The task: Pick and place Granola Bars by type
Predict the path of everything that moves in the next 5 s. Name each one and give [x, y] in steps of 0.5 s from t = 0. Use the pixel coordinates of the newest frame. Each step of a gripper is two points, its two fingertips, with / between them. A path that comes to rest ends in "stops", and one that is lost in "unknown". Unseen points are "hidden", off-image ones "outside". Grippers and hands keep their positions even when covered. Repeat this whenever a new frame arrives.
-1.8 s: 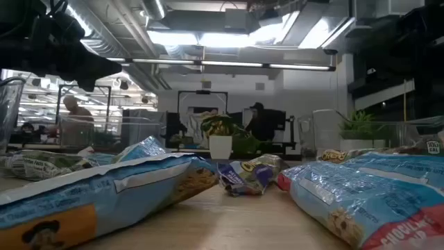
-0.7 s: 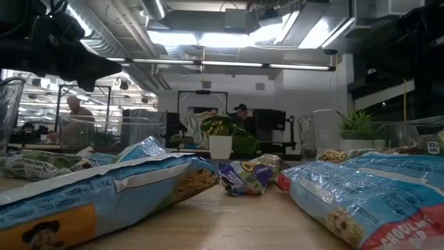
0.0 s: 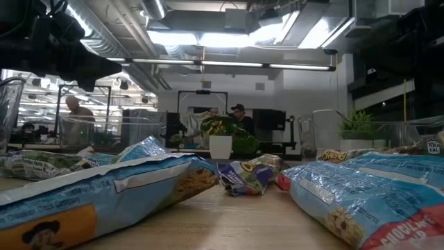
robot's left gripper: [121, 68]/[121, 68] [121, 68]/[121, 68] [121, 68]/[121, 68] [121, 68]/[121, 68] [121, 68]/[121, 68] [121, 68]/[121, 68] [121, 68]/[121, 68] [121, 68]/[121, 68] [123, 68]/[123, 68] [123, 54]/[123, 54] [124, 45]/[124, 44]
robot's right gripper: [360, 53]/[359, 53] [360, 53]/[359, 53] [360, 53]/[359, 53] [360, 53]/[359, 53] [360, 53]/[359, 53] [360, 53]/[359, 53] [360, 52]/[359, 53] [360, 50]/[359, 50] [363, 25]/[362, 26] [364, 20]/[363, 21] [365, 24]/[363, 27]

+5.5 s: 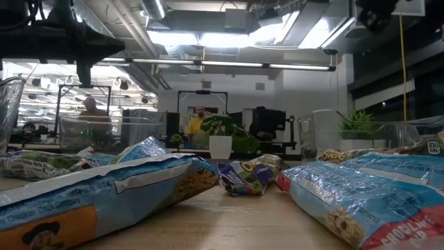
brown Chewy granola bar: [383, 153] [383, 153] [383, 153] [383, 153] [383, 153] [383, 153] [386, 148] [372, 90] [345, 11] hidden hidden
robot's left gripper: [125, 46]/[124, 45] [124, 57]/[124, 56] [123, 55]/[123, 54] [120, 56]/[120, 55] [116, 54]/[115, 53] [116, 54]/[115, 53] [116, 54]/[115, 53] [116, 54]/[115, 53] [116, 54]/[116, 53] [117, 55]/[117, 54] [118, 60]/[118, 59]
robot's right gripper: outside/[354, 3] [319, 21]/[314, 45] [325, 37]/[323, 59] [322, 67]/[331, 82] [331, 116]/[346, 127] [328, 150]/[345, 156] [333, 173]/[343, 173] [324, 120]/[325, 120] outside outside outside

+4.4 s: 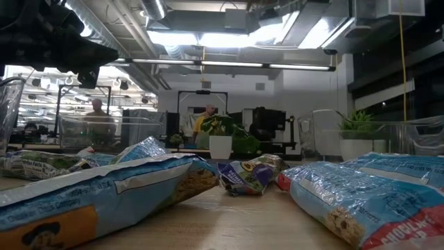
brown Chewy granola bar: hidden hidden hidden [360, 47] [365, 74] [374, 109] [372, 125] [371, 141] [370, 154] stops
robot's left gripper: [117, 55]/[116, 54] [118, 57]/[118, 56] [119, 69]/[118, 68] [119, 69]/[119, 68] stops
robot's right gripper: outside outside [328, 5]/[328, 6] [340, 55]/[340, 56] [339, 81]/[340, 82] [347, 112]/[347, 113] [351, 139]/[351, 139] [347, 154]/[347, 154] [345, 160]/[346, 160] [344, 153]/[346, 154] [337, 142]/[340, 143]

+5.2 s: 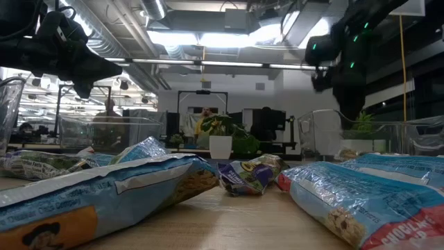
robot's right gripper: [344, 127]/[346, 129] [365, 20]/[364, 30] outside outside outside outside outside/[353, 10] [437, 98]/[378, 115] [430, 153]/[374, 157] [432, 173]/[376, 171] [410, 170]/[384, 170]

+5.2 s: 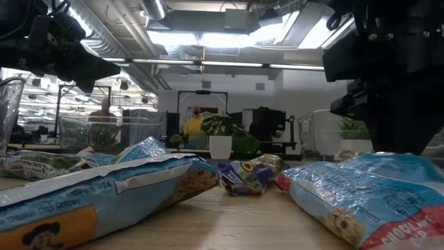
blue chocolate chip granola bar: [398, 164] [386, 142] [359, 7] hidden hidden hidden [350, 34] [353, 69] [356, 105] [359, 135] [362, 145]
blue chocolate chip granola bar: [394, 172] [371, 165] [373, 174] stops
blue chocolate chip granola bar: [368, 206] [354, 207] stops
robot's right gripper: [402, 169]/[386, 169] [383, 140]/[382, 140] [358, 8]/[358, 8] outside outside outside [368, 33]/[368, 33] [371, 75]/[371, 76] [370, 109]/[370, 109] [378, 128]/[378, 128] [382, 139]/[383, 139]

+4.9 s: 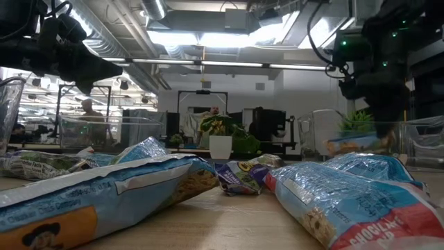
blue chocolate chip granola bar: [361, 144] [365, 151] [368, 156] stops
robot's left gripper: [122, 71]/[122, 71] [122, 71]/[122, 71] [122, 71]/[122, 71] [122, 70]/[122, 70] [123, 64]/[123, 64] [123, 56]/[123, 55] outside outside outside [122, 24]/[122, 23] [88, 86]/[67, 67]
robot's right gripper: [381, 138]/[381, 138] [386, 143]/[388, 144] [360, 127]/[365, 130] [327, 99]/[332, 103] [313, 85]/[313, 90] [307, 71]/[303, 76] [307, 70]/[302, 75] [303, 66]/[299, 71] stops

